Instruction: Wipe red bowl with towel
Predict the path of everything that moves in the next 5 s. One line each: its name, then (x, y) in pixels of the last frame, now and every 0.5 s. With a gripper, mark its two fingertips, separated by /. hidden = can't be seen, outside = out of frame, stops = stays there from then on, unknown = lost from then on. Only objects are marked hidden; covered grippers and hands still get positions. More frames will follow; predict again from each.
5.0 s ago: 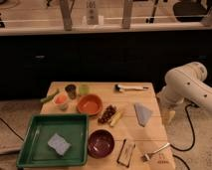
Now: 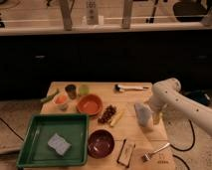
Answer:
robot's right gripper: (155, 124)/(146, 106) (155, 124)/(145, 106) (155, 124)/(145, 107) (156, 124)/(144, 107) (156, 124)/(144, 107) (156, 124)/(143, 107) (156, 124)/(143, 108) (156, 124)/(143, 108) (156, 125)/(142, 109) stops

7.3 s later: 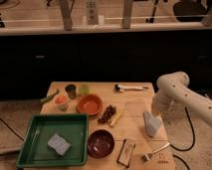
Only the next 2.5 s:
robot's right gripper: (157, 118)/(152, 113) (163, 126)/(149, 110) (164, 128)/(148, 109) (161, 131)/(145, 113) (159, 133)/(145, 116) (153, 129)/(148, 122)

